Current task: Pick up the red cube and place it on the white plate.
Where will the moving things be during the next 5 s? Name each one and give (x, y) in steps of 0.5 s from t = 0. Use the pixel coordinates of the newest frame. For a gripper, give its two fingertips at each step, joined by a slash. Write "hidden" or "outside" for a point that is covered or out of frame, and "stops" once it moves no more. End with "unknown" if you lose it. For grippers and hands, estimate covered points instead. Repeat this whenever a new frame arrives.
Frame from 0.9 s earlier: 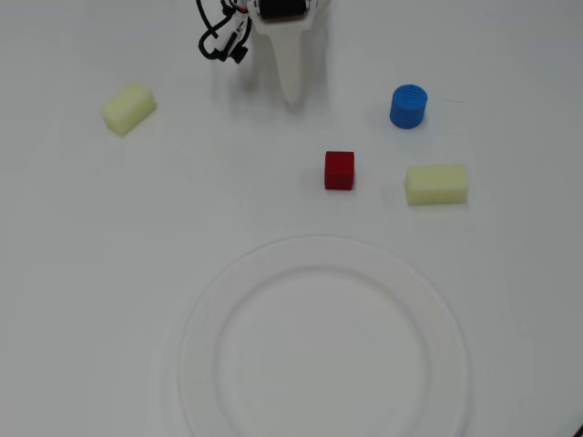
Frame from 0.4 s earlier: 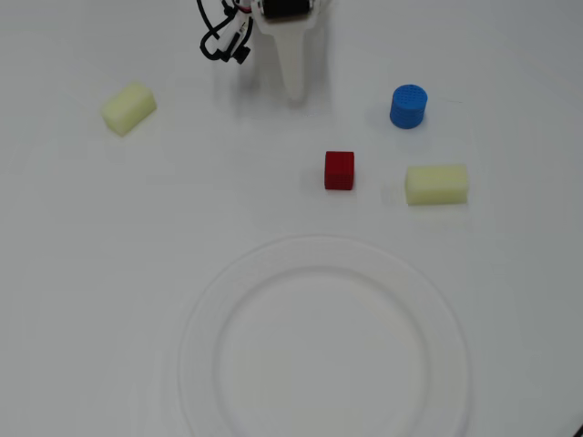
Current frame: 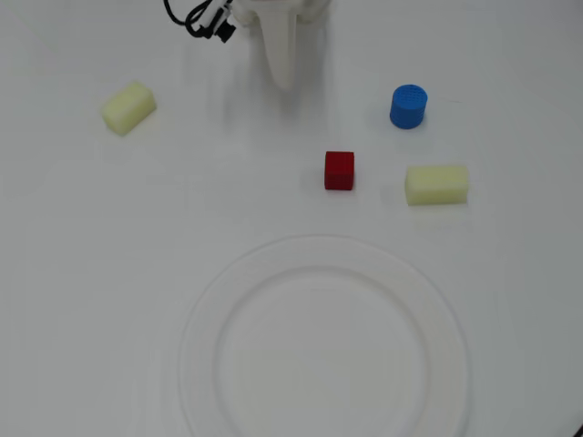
red cube: (340, 170) (340, 170) (338, 170) (334, 170) (332, 170) (337, 161) (340, 156) (344, 143) (348, 147) (354, 224) (361, 283)
gripper: (286, 72)/(286, 72) (334, 48)/(339, 60) (347, 110)/(362, 153) (331, 144)/(341, 191) (315, 153)/(325, 199) (312, 131)/(323, 174) (335, 130)/(349, 171) (335, 139)/(336, 142) (347, 142)/(349, 144) (346, 207)/(347, 210) (327, 195)/(337, 239)

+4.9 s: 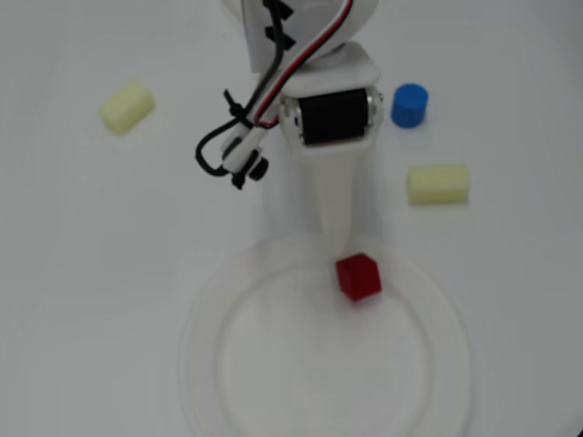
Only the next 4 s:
red cube: (358, 277) (373, 307) stops
gripper: (328, 202)/(338, 238) (338, 134)/(354, 186) (291, 64)/(295, 94) (283, 87)/(281, 114) (294, 89)/(295, 97) (282, 90)/(282, 91) (281, 91)/(279, 97) stops

